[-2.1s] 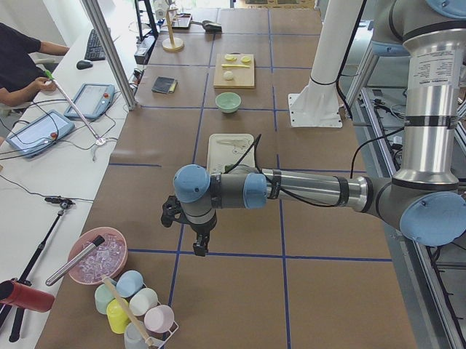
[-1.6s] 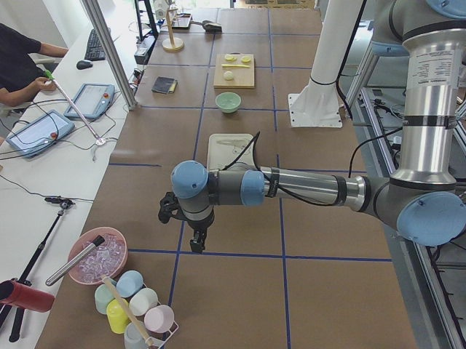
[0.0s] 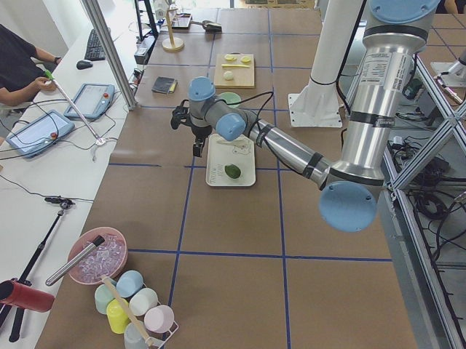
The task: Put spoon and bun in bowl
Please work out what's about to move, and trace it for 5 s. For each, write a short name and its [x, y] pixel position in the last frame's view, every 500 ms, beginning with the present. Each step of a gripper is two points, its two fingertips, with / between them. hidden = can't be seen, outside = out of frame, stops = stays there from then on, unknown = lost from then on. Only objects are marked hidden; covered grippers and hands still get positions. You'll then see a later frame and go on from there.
white spoon: [231, 143] [231, 143] [231, 143] [231, 143] [231, 143] [231, 143] [230, 143] [229, 140] [227, 138] [219, 129] [218, 122]
robot's left gripper: [200, 156]/[206, 138] [210, 143]/[213, 127] [216, 146]/[219, 132] [224, 147]/[226, 133] [226, 147]/[228, 135] [227, 147]/[229, 138] [228, 147]/[229, 139] [229, 144]/[229, 141] [226, 140]/[226, 139] [217, 133]/[217, 132] [215, 123]/[215, 122]
robot's right gripper: [229, 0]/outside [227, 4]/outside [226, 13]/[226, 9] [225, 20]/[226, 16] [224, 22]/[225, 19] [224, 24]/[225, 20] [225, 26]/[226, 22] [226, 28]/[227, 24] [225, 35]/[226, 30] [227, 51]/[229, 45] [230, 69]/[232, 62]

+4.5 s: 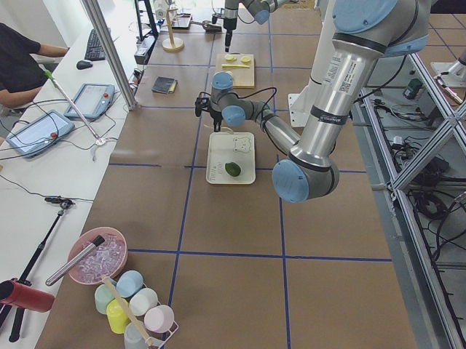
white spoon: [218, 129] [218, 121] [218, 114] [219, 108] [220, 102] [221, 100] [222, 100] [221, 100] [220, 100] [220, 100] hidden
robot's left gripper: [216, 132]/[216, 131] [215, 123]/[215, 121] [215, 116]/[214, 115] [214, 112]/[214, 111] [216, 103]/[216, 102] [214, 98]/[214, 97] [219, 97]/[219, 96] [222, 98]/[221, 93] [218, 102]/[214, 87] [209, 108]/[208, 93] [192, 120]/[192, 104]
robot's right gripper: [228, 52]/[229, 46] [230, 71]/[232, 64] [230, 77]/[231, 70] [230, 76]/[230, 74] [227, 73]/[228, 71] [223, 66]/[223, 65] [221, 64]/[221, 64] [221, 64]/[221, 63] [219, 66]/[219, 65] [224, 78]/[224, 77] [225, 90]/[225, 89]

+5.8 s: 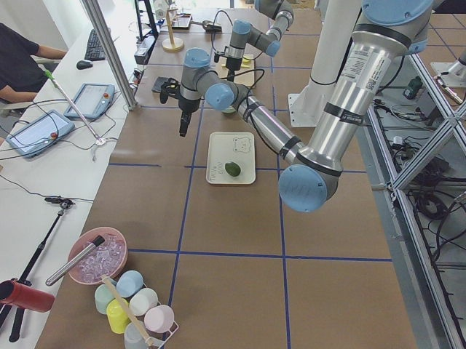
robot's left gripper: [182, 136]/[186, 121] [182, 137]/[186, 121] [180, 138]/[184, 122] [176, 149]/[182, 133] [170, 183]/[180, 165] [173, 228]/[185, 205] [178, 238]/[189, 214] [186, 246]/[196, 221] [198, 256]/[207, 231] [206, 260]/[213, 234] [212, 264]/[218, 238]
robot's right gripper: [227, 94]/[228, 90] [226, 98]/[227, 93] [226, 95]/[227, 89] [224, 77]/[225, 69] [224, 57]/[223, 48] [221, 38]/[220, 30] [226, 17]/[224, 11] [232, 5]/[230, 0] [229, 7]/[226, 3] stops

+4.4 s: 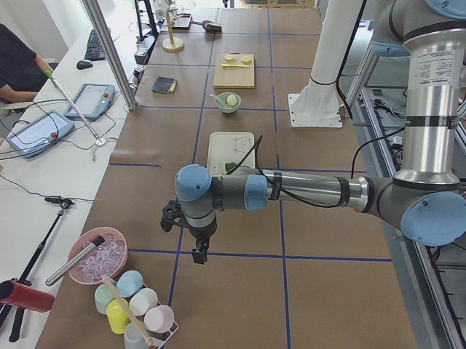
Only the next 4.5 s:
robot's left gripper: [204, 259]/[211, 233] [211, 263]/[217, 237] [214, 265]/[218, 238] [213, 263]/[217, 236] [214, 259]/[217, 232] stops

